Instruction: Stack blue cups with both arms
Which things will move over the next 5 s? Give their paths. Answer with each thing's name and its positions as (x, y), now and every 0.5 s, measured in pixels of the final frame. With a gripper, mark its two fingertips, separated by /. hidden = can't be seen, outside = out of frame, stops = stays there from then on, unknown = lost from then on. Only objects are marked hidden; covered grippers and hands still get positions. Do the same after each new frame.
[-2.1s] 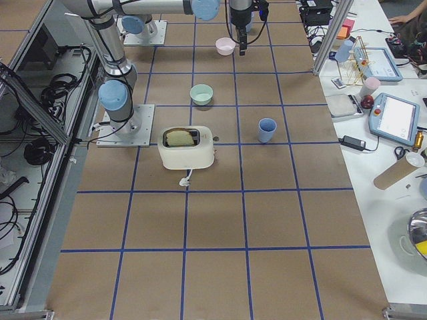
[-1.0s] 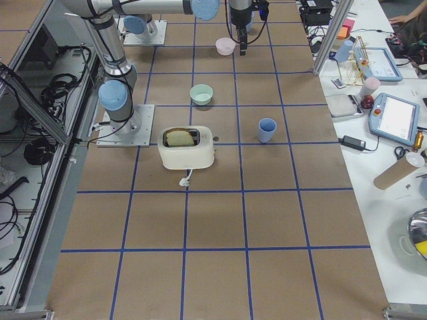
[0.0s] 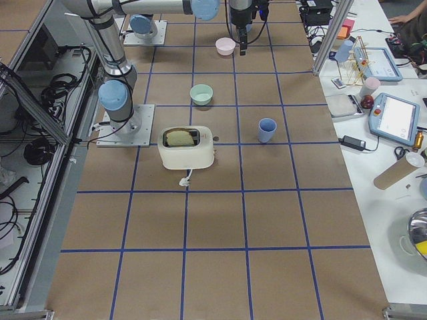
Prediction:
blue cup: (246, 23) (246, 21) (249, 27) (251, 35) (250, 47) (248, 59) (248, 65) stops
left gripper: (242, 55)/(242, 45) (242, 55)/(242, 45) (242, 56)/(242, 47) (243, 57)/(242, 48) (243, 58)/(242, 48) (243, 58)/(242, 49) (243, 59)/(242, 49) (245, 63)/(244, 53) (249, 74)/(249, 64) (261, 100)/(260, 89) (272, 126)/(271, 115)
right gripper: (247, 25)/(246, 18) (247, 21)/(246, 16) (249, 27)/(249, 22) (252, 35)/(251, 29) (251, 46)/(250, 40) (249, 58)/(248, 51) (248, 54)/(248, 46) (248, 40)/(248, 31) outside outside outside

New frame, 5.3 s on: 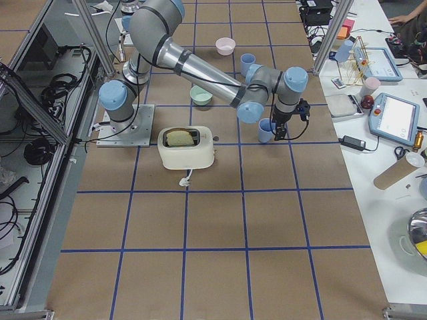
blue cup: (267, 131) (267, 131) (267, 129) (266, 111) (263, 81) (258, 59) (250, 45) (248, 48) (248, 52) (248, 55) (248, 57)
left gripper: (278, 140)/(277, 128) (271, 142)/(270, 130) (269, 137)/(268, 127) (268, 117)/(267, 109) (265, 83)/(265, 77) (259, 60)/(258, 54) (250, 45)/(250, 39) (249, 47)/(249, 41) (249, 50)/(249, 44) (253, 54)/(252, 47) (259, 59)/(258, 50)

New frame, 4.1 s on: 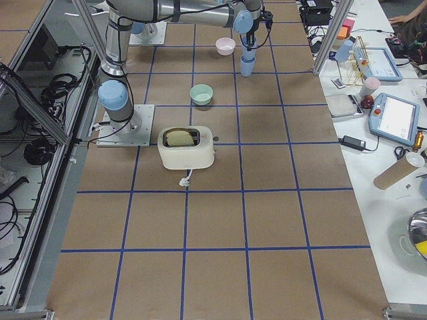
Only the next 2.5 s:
left gripper: (249, 51)/(249, 45) (255, 56)/(254, 48) (260, 60)/(259, 51) (259, 60)/(258, 50) (257, 58)/(256, 49) (254, 57)/(254, 47)

